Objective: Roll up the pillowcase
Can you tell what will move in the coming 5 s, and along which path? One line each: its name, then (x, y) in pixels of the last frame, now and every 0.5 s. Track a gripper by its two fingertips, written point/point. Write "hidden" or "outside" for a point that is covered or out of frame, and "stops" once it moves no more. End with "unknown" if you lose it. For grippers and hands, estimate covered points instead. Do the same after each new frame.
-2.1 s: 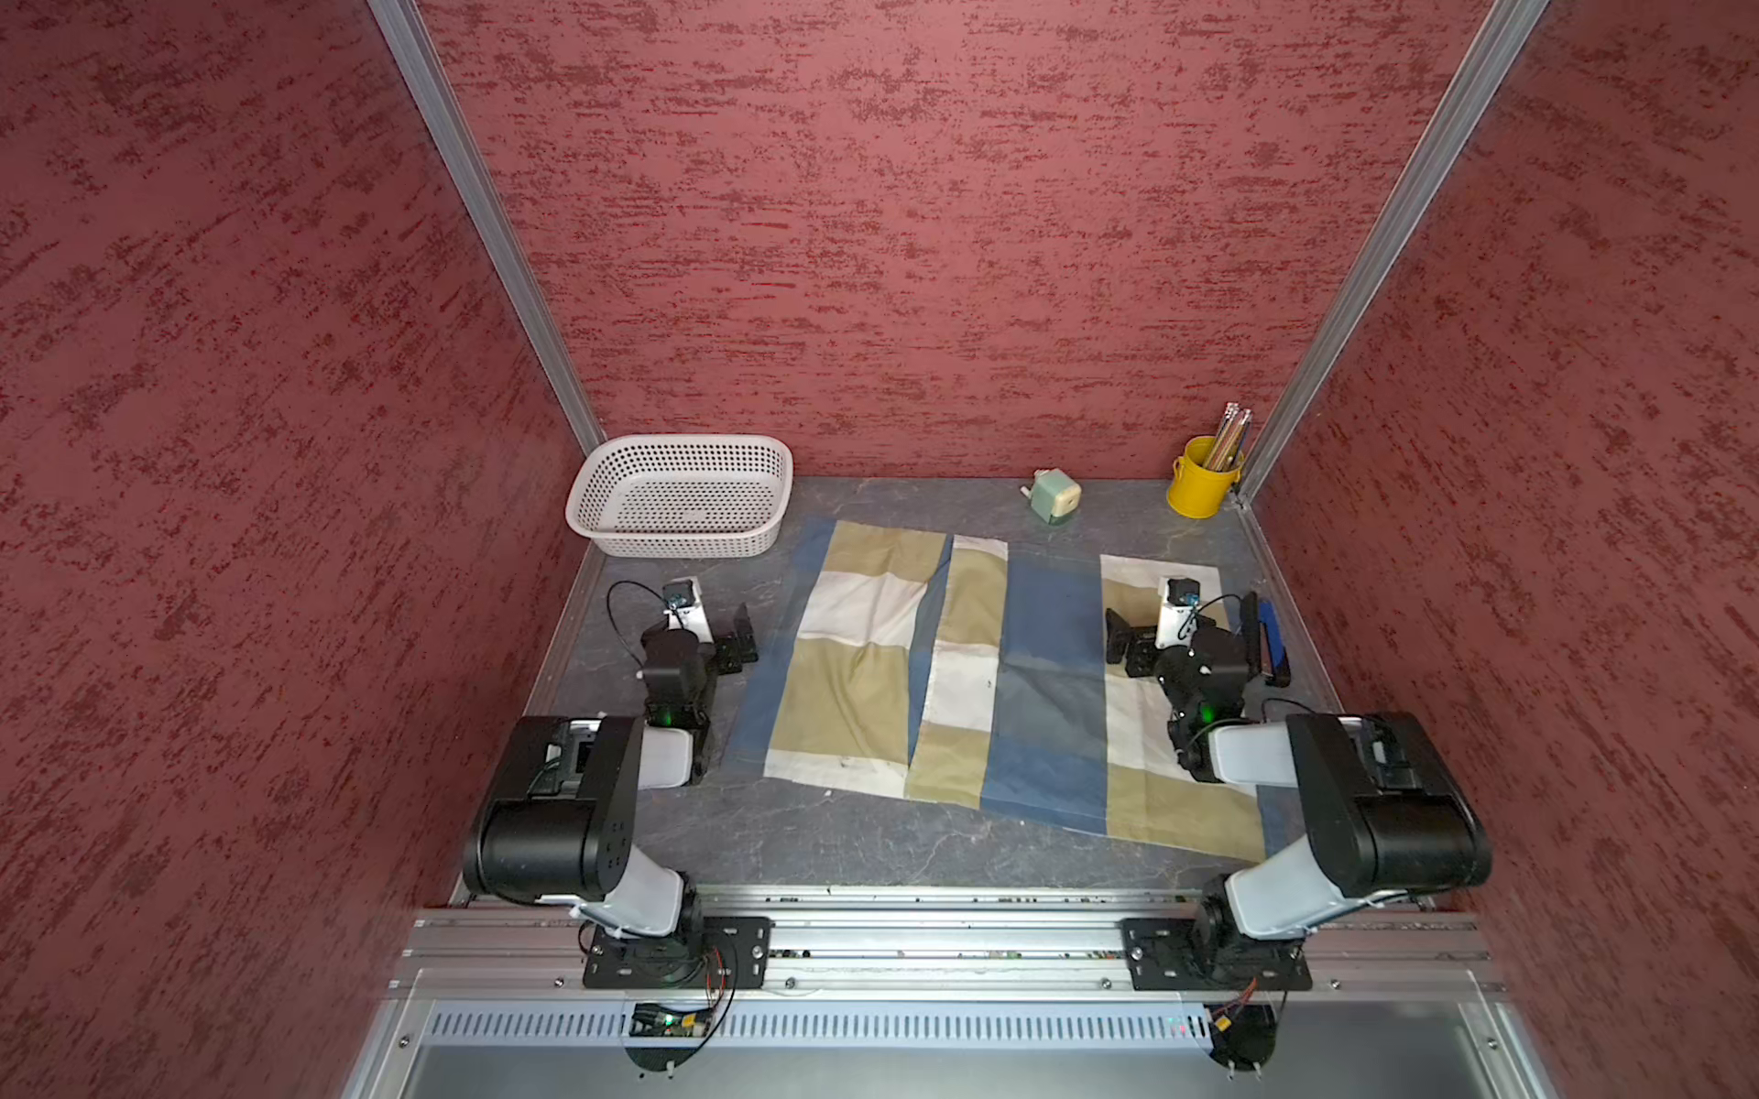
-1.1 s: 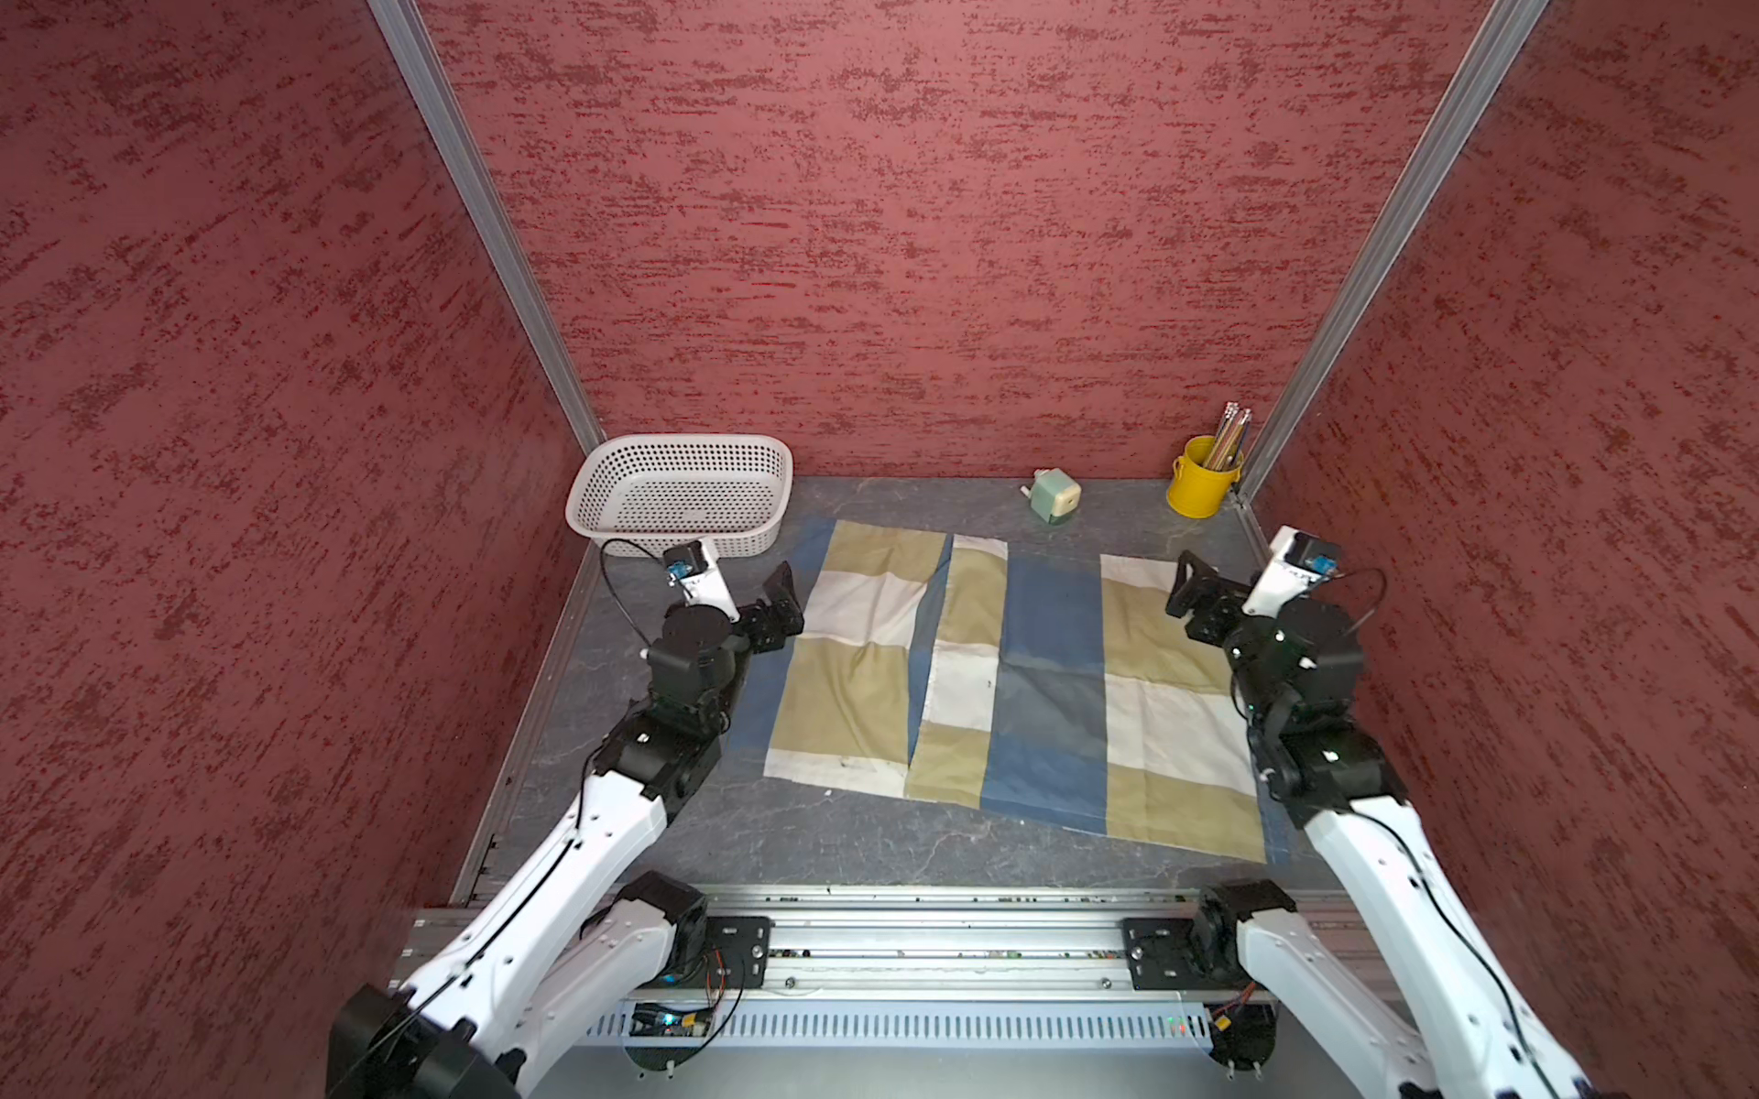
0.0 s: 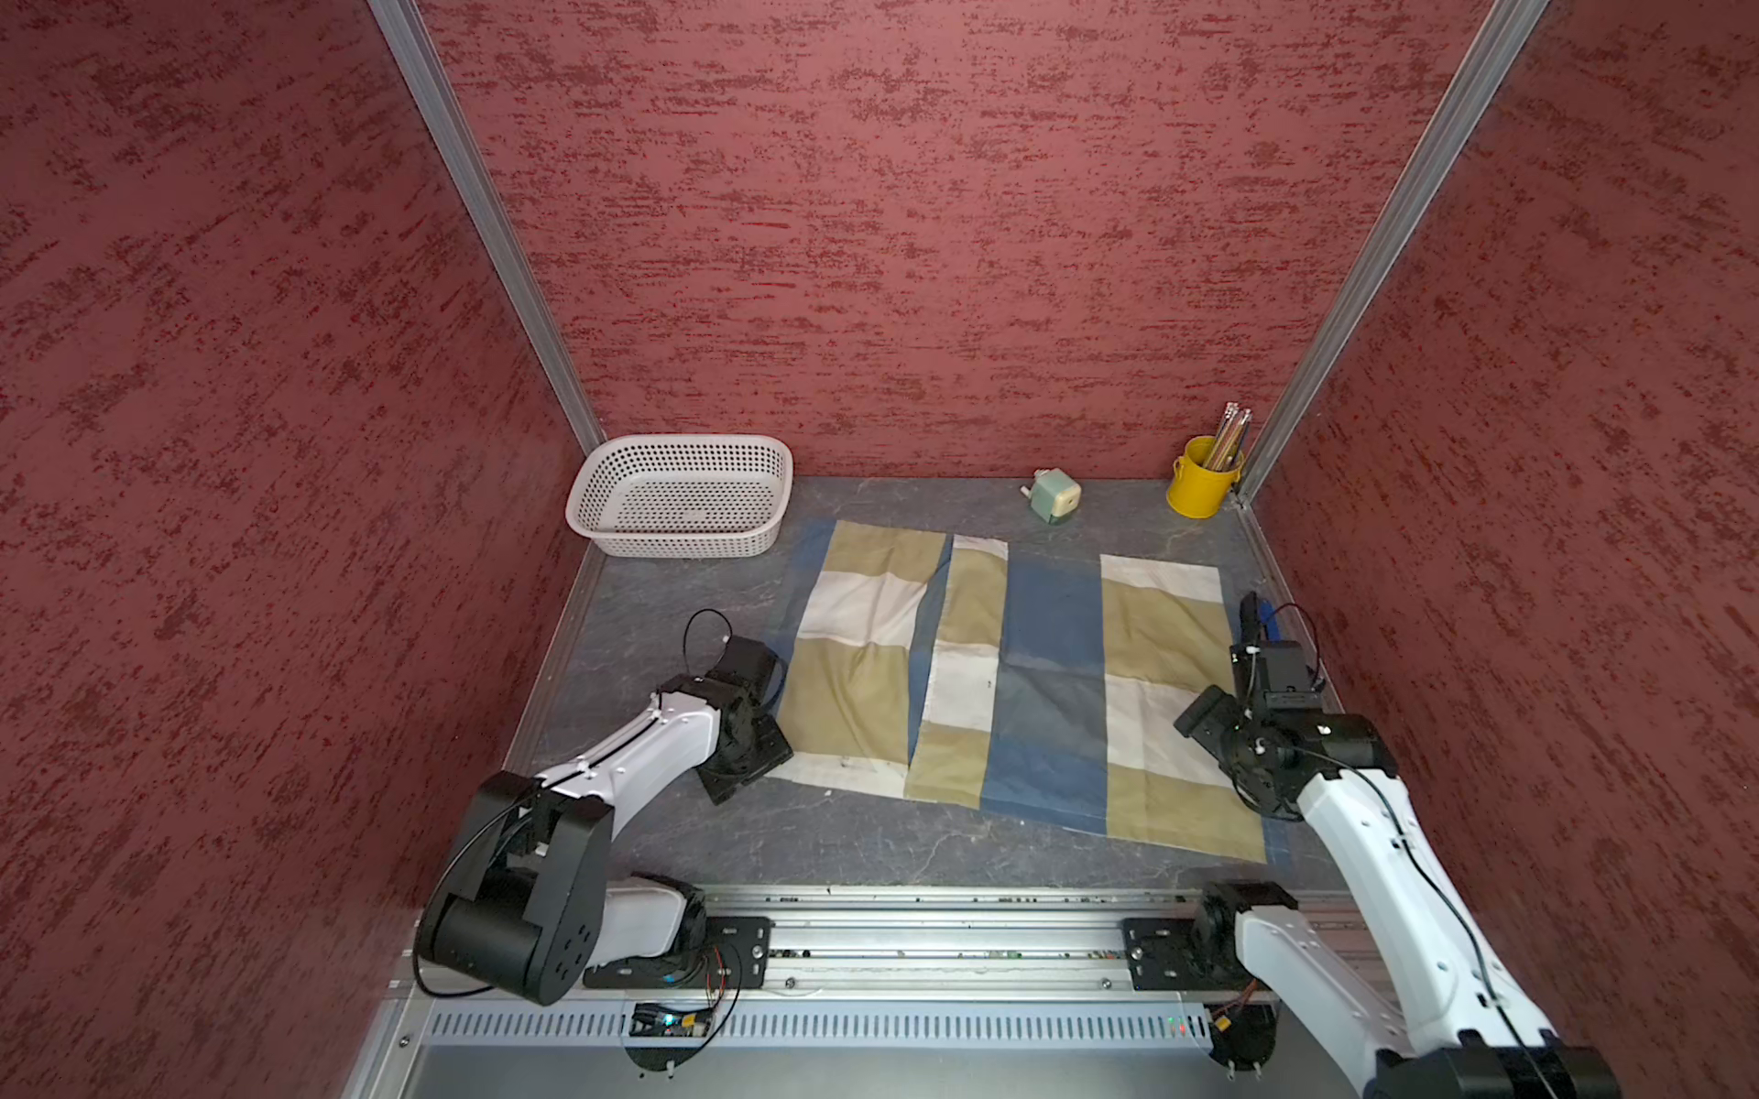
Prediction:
blue, tan and cream checked pillowcase: (1006, 687) (1003, 684) (997, 682) (995, 681) (995, 681) (995, 681) (995, 681) (992, 672) (987, 650) (986, 641) (984, 636)
robot's left gripper: (736, 787)/(777, 761) (753, 748)/(753, 748) (730, 719)/(731, 719) (767, 715)/(767, 715) (752, 699)/(752, 699) stops
robot's right gripper: (1192, 722)/(1249, 773) (1168, 772)/(1228, 819) (1139, 810)/(1211, 854) (1149, 810)/(1211, 863) (1145, 842)/(1196, 872) (1133, 833)/(1168, 845) (1135, 810)/(1170, 827) (1142, 782)/(1170, 802) (1133, 719)/(1140, 722) (1139, 749)/(1196, 796) (1156, 776)/(1183, 807)

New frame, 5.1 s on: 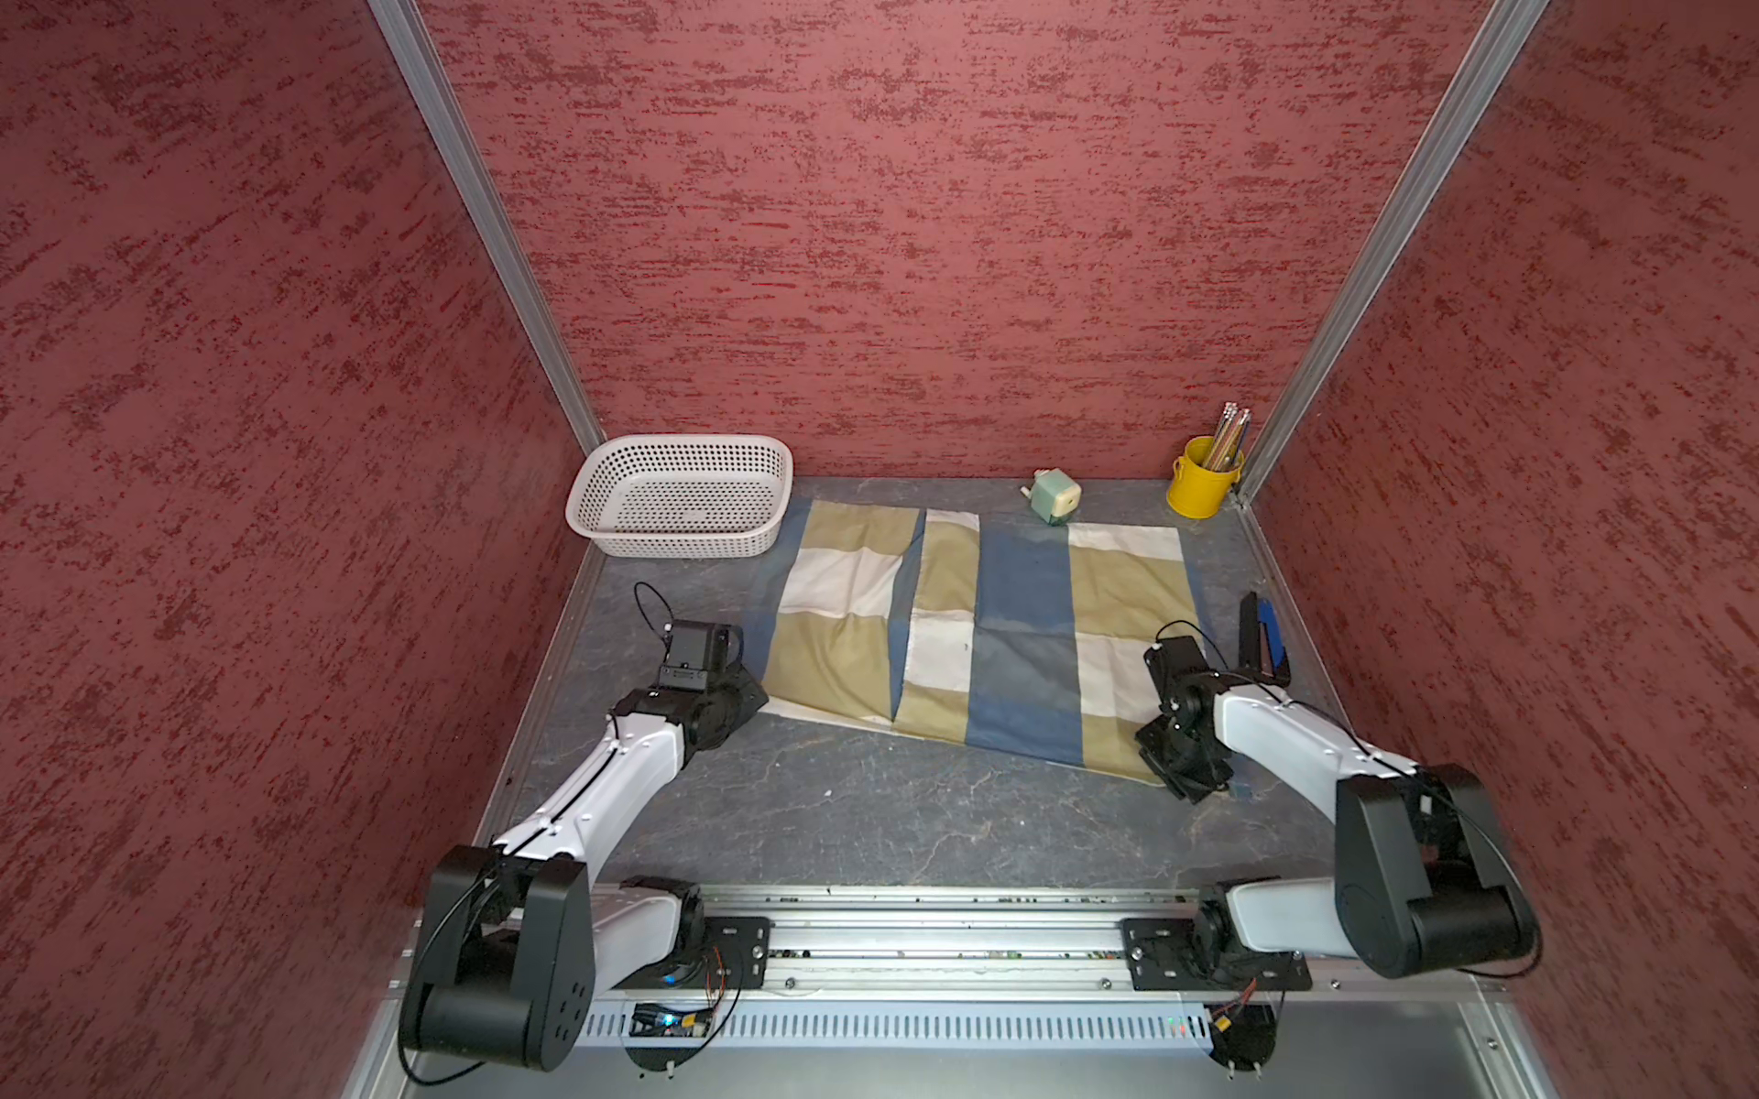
blue, tan and cream checked pillowcase: (984, 635) (986, 627) (992, 607) (993, 586) (989, 572) stops
robot's left gripper: (746, 699)/(746, 699) (741, 707)/(742, 707) (760, 605)/(760, 605) (786, 506)/(786, 506) (792, 470)/(792, 470) (797, 471)/(797, 471) (781, 481)/(835, 474) (724, 641)/(774, 616) (749, 607)/(782, 591) (774, 598)/(774, 598) (754, 641)/(781, 623)
robot's right gripper: (1161, 773)/(1175, 788) (1187, 762)/(1187, 762) (1181, 654)/(1181, 654) (1171, 570)/(1171, 570) (1163, 526)/(1164, 526) (1160, 525)/(1165, 526) (1142, 520)/(1188, 522) (1039, 615)/(1081, 618) (1041, 587)/(1081, 592) (1063, 615)/(1106, 624) (1072, 634)/(1109, 651)

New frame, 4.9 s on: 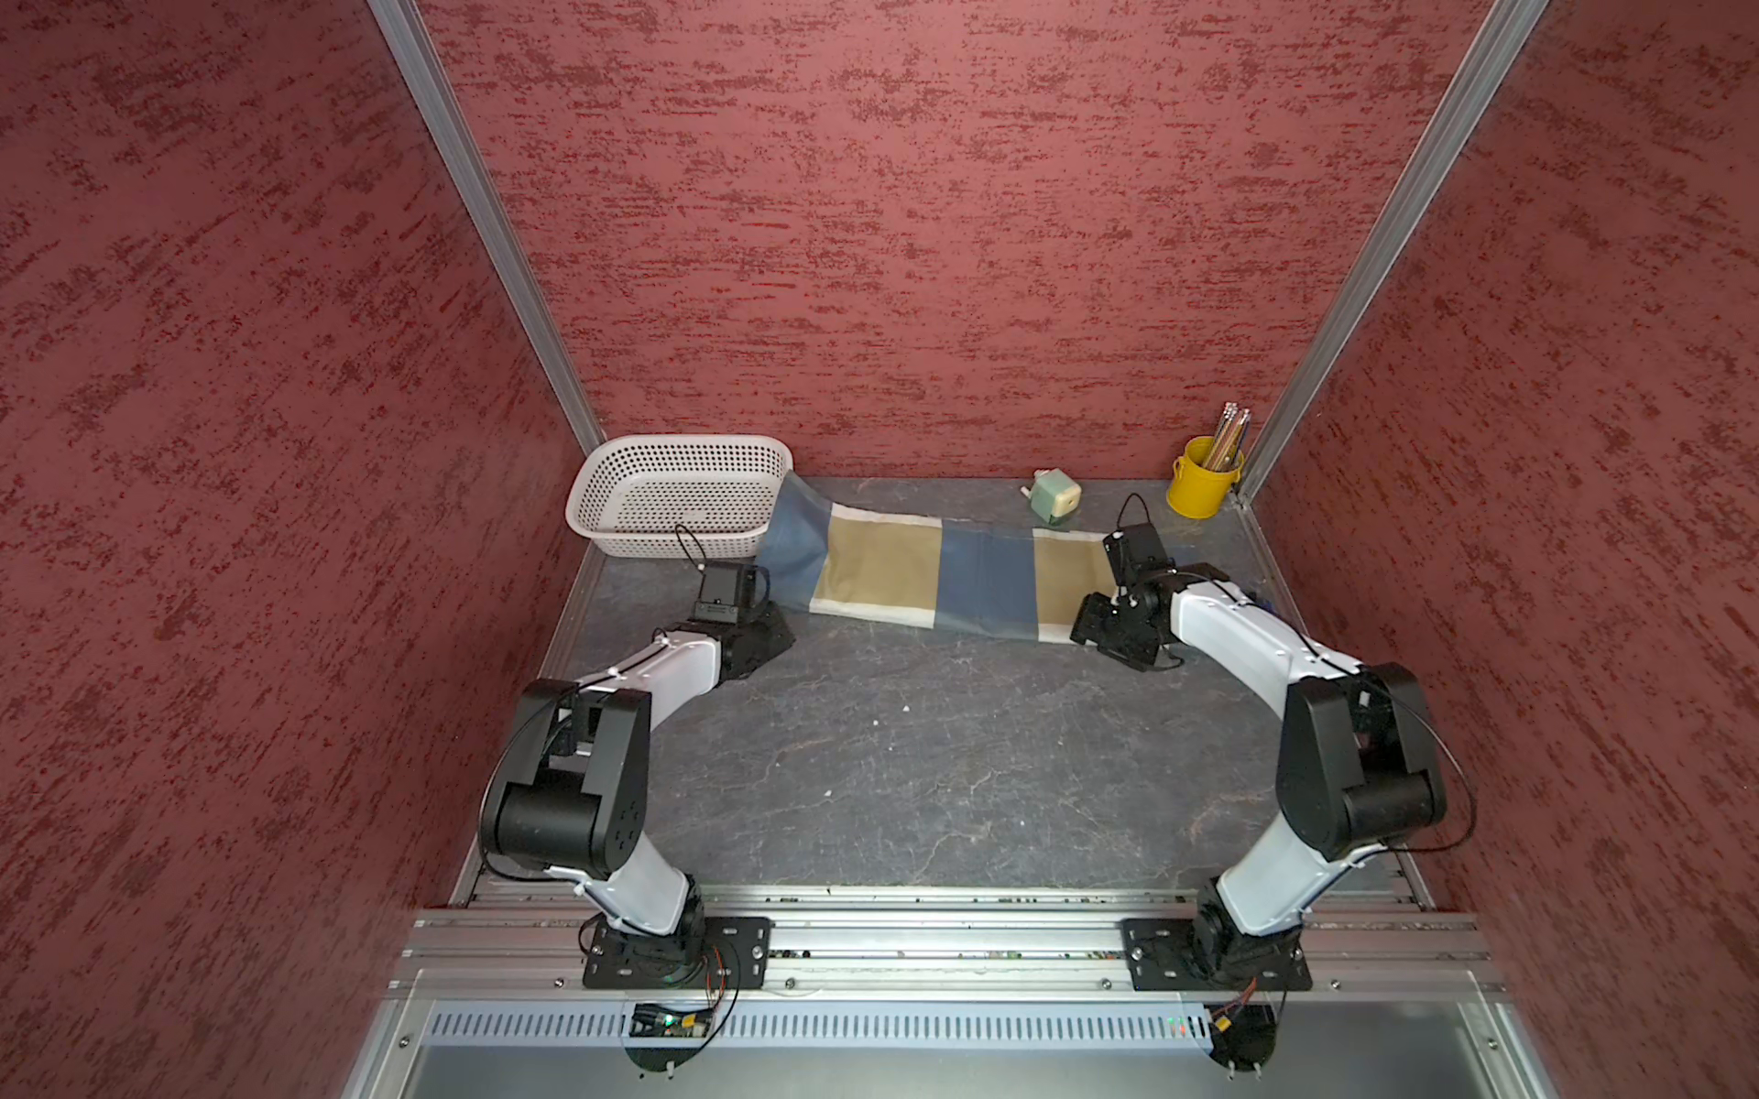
blue, tan and cream checked pillowcase: (984, 571) (984, 571) (975, 588) (954, 620) (941, 641) (938, 643) (937, 643) (937, 643) (932, 644) (926, 644) (951, 637)
robot's left gripper: (772, 640)/(785, 631) (746, 595)/(774, 579) (778, 601)/(778, 601) (769, 710)/(769, 710) (752, 749)/(752, 749) (722, 765)/(740, 746) (682, 745)/(709, 705) (717, 697)/(739, 663) (723, 697)/(723, 697) (713, 658)/(714, 658) (792, 626)/(793, 626)
robot's right gripper: (1075, 637)/(1113, 654) (1065, 621)/(1102, 638) (1072, 612)/(1110, 628) (1072, 647)/(1107, 662) (1040, 649)/(1075, 659) (885, 618)/(900, 616) (820, 668)/(820, 668) (857, 647)/(857, 647) (855, 640)/(855, 640) (841, 659)/(841, 659) (837, 666)/(837, 666)

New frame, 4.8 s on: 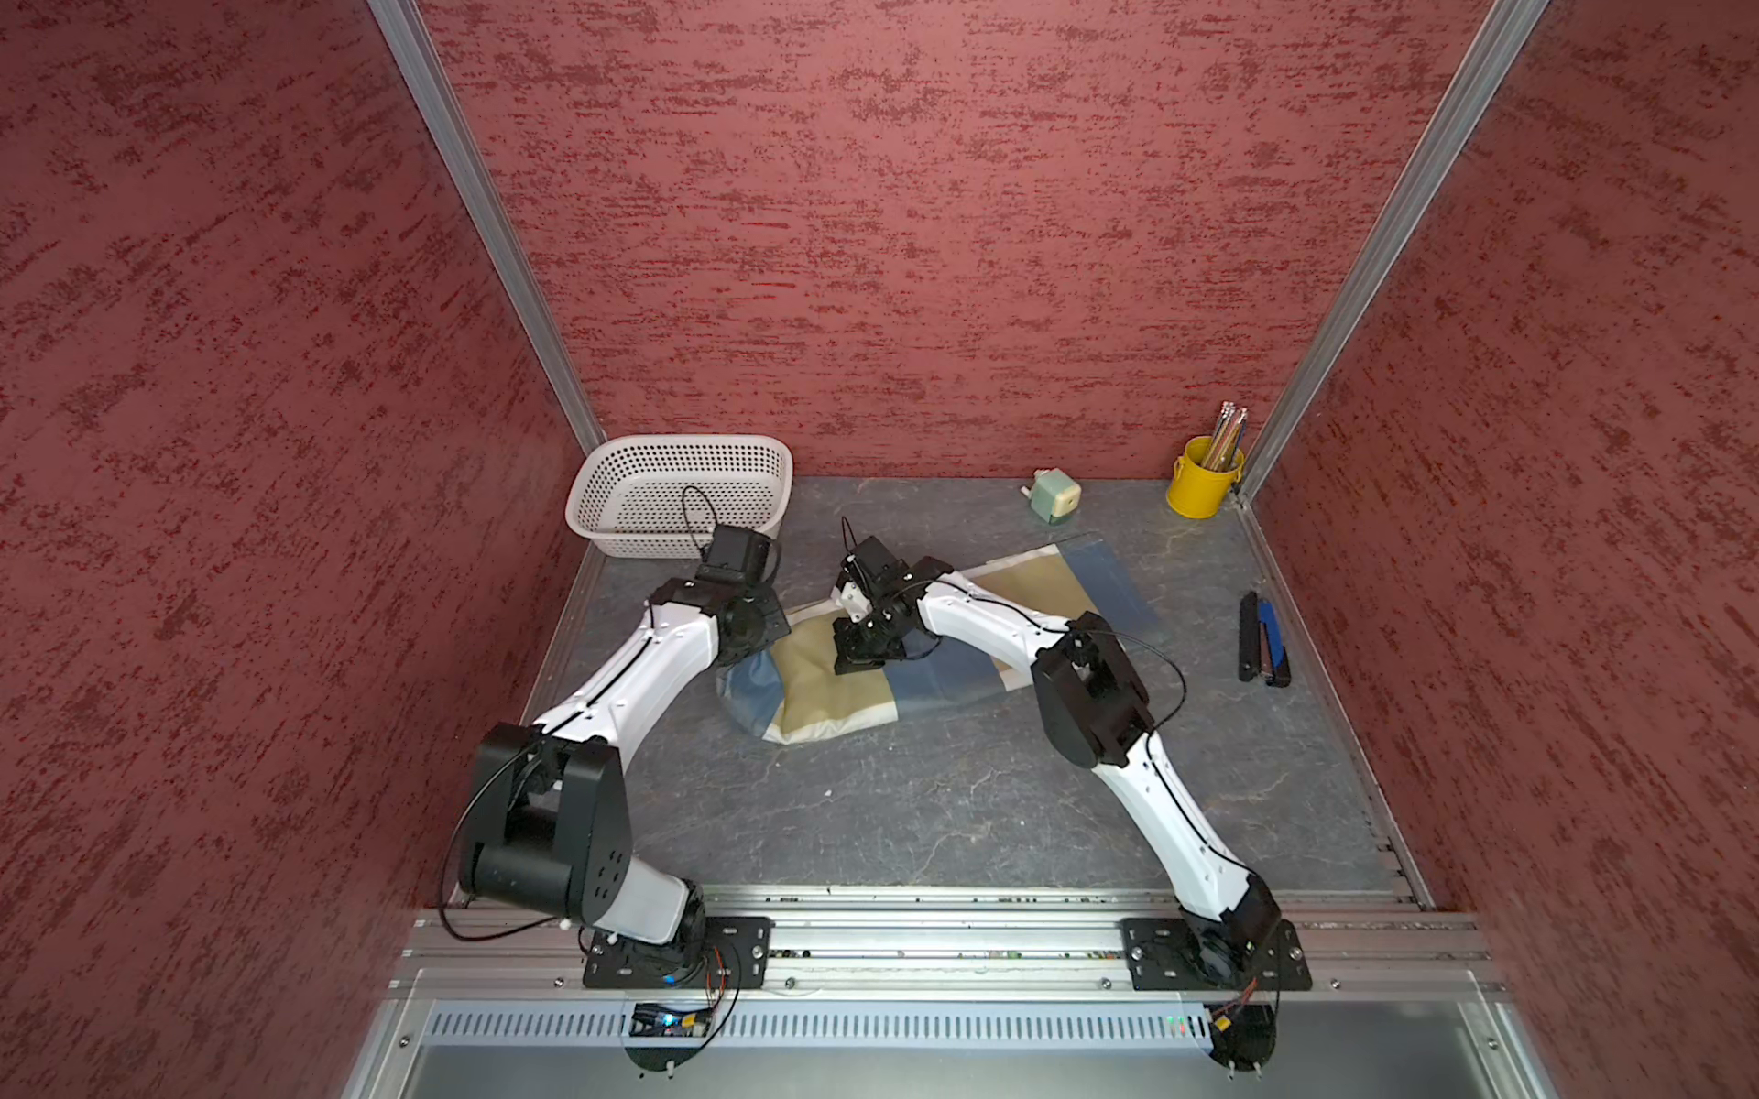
blue, tan and cream checked pillowcase: (937, 640) (973, 632) (991, 627) (997, 623) (1010, 618) stops
robot's left gripper: (759, 634)/(759, 634) (845, 643)/(845, 643) (870, 660)/(871, 659) (841, 647)/(841, 647) (904, 615)/(943, 608) (836, 587)/(885, 568) (906, 675)/(917, 673) (917, 667)/(937, 668) (882, 653)/(910, 653) (959, 672)/(959, 672) (923, 685)/(966, 696)
robot's right gripper: (841, 668)/(841, 668) (847, 661)/(847, 661) (886, 637)/(901, 647) (931, 627)/(944, 633) (941, 635)/(955, 641) (956, 631)/(971, 639) (963, 612)/(981, 624) (967, 614)/(987, 627) (965, 621)/(987, 637) stops

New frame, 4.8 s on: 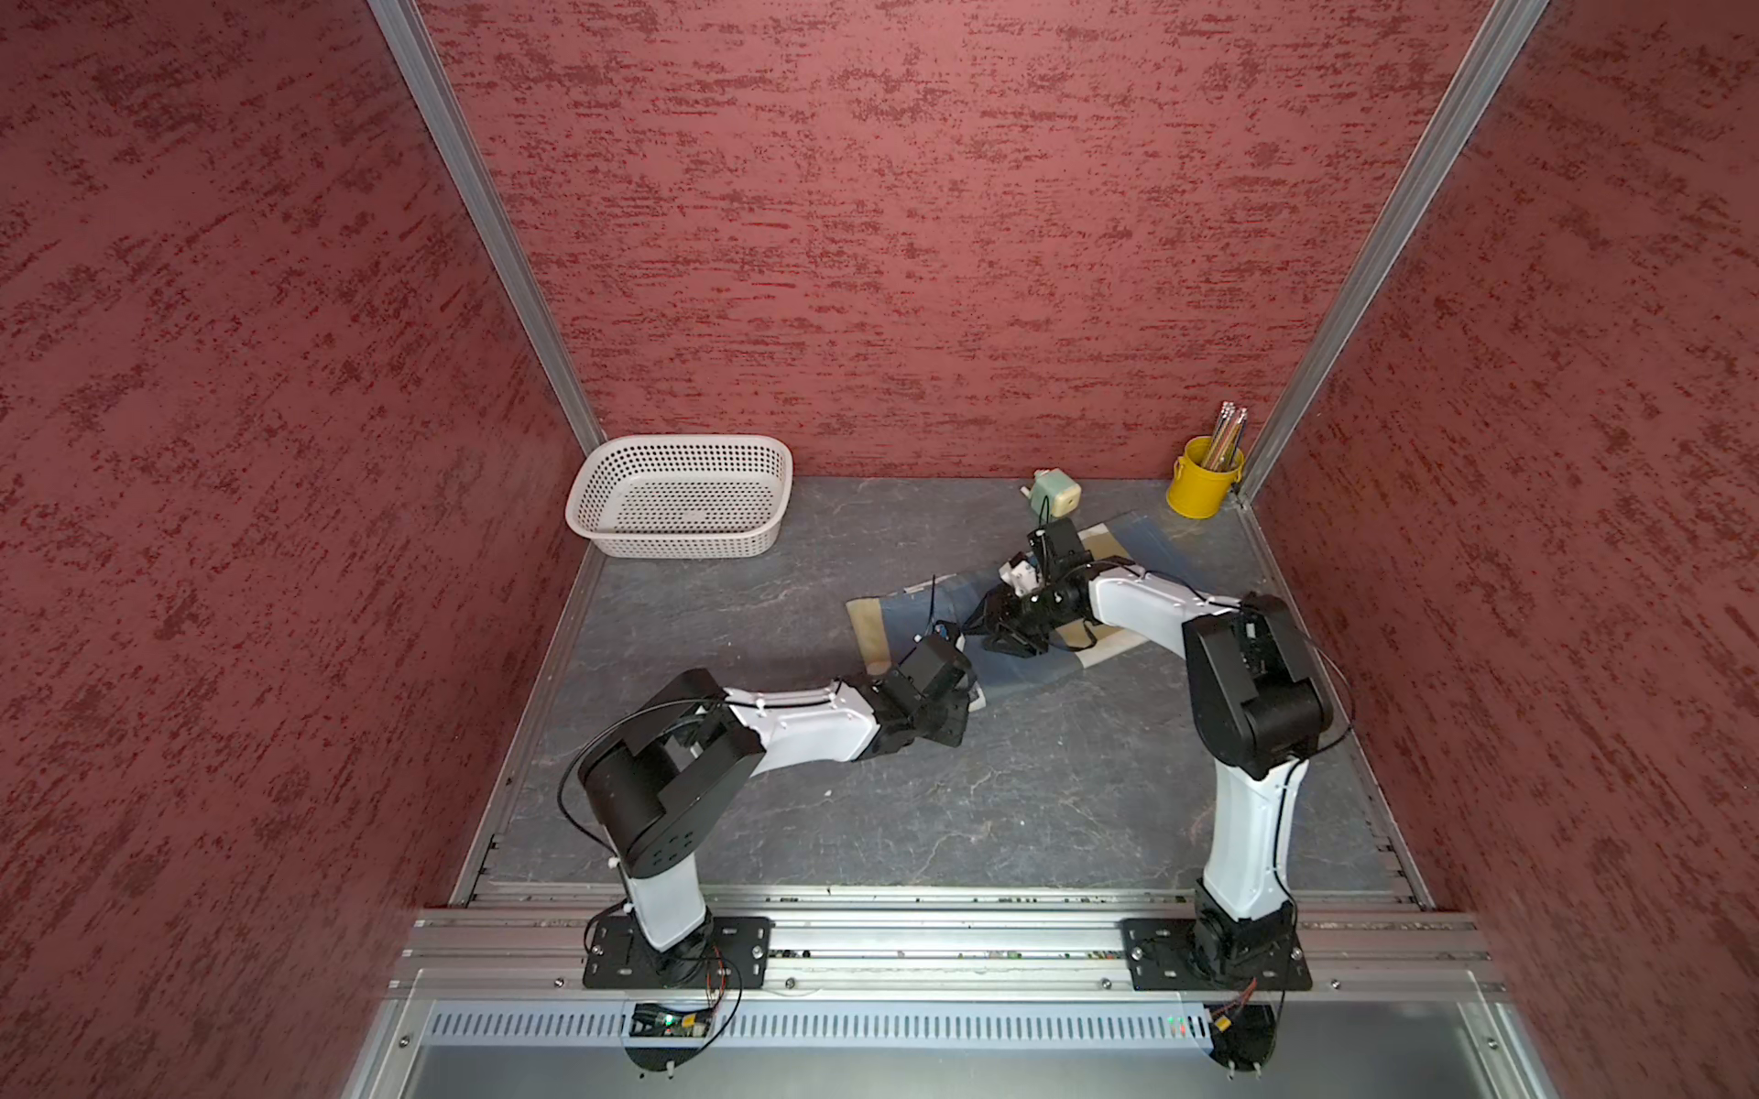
blue, tan and cream checked pillowcase: (1020, 615) (1022, 621) (1023, 621) (964, 619) (949, 617) (964, 615) (978, 614) (984, 616) (984, 621) (974, 620) (961, 623)
robot's left gripper: (941, 703)/(965, 711) (839, 646)/(877, 637) (874, 689)/(897, 675) (835, 672)/(836, 671) (800, 652)/(802, 652) (849, 599)/(850, 600) (908, 601)/(909, 601) (914, 614)/(955, 629) (819, 616)/(861, 594) (877, 637)/(887, 632) (867, 584)/(869, 584)
robot's right gripper: (964, 629)/(986, 644) (930, 638)/(943, 642) (940, 642)/(951, 645) (962, 647)/(966, 647) (947, 657)/(948, 657) (934, 658)/(945, 658) (964, 635)/(982, 643) (965, 634)/(982, 644) (958, 615)/(969, 622) (962, 621)/(974, 628) (980, 632)/(994, 635)

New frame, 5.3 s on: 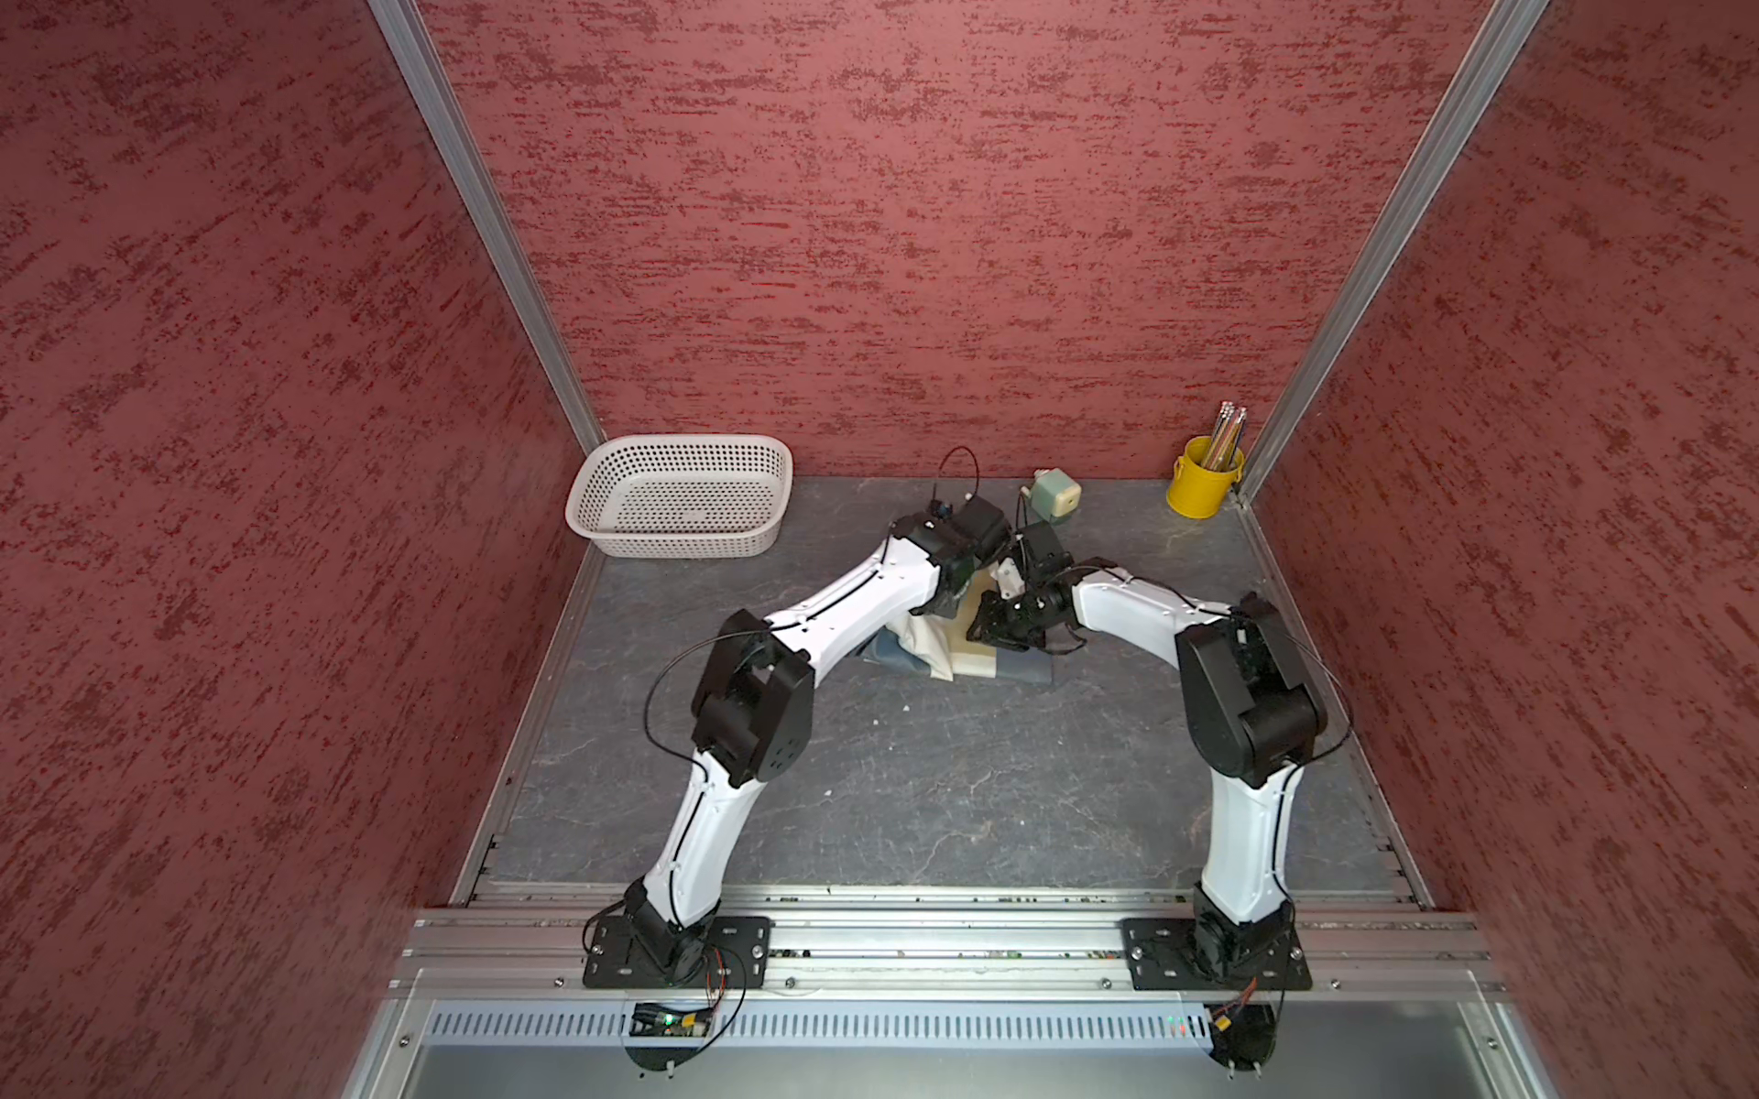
blue, tan and cream checked pillowcase: (959, 629) (940, 626) (933, 620) (927, 613) (946, 614) (959, 620) stops
robot's left gripper: (904, 590)/(906, 591) (838, 599)/(840, 600) (793, 622)/(794, 622) (869, 590)/(871, 590) (923, 608)/(924, 609) (907, 625)/(908, 625) (907, 644)/(944, 671) (821, 571)/(870, 563) (816, 648)/(856, 632) (819, 646)/(862, 628) (869, 635)/(879, 630)
robot's right gripper: (969, 635)/(983, 639) (956, 627)/(964, 630) (920, 628)/(921, 629) (923, 629)/(923, 629) (936, 620)/(957, 635) (1005, 634)/(1016, 638) (992, 627)/(1003, 634) (968, 597)/(978, 602) (885, 608)/(889, 609) (914, 637)/(917, 638) (913, 635)/(917, 637)

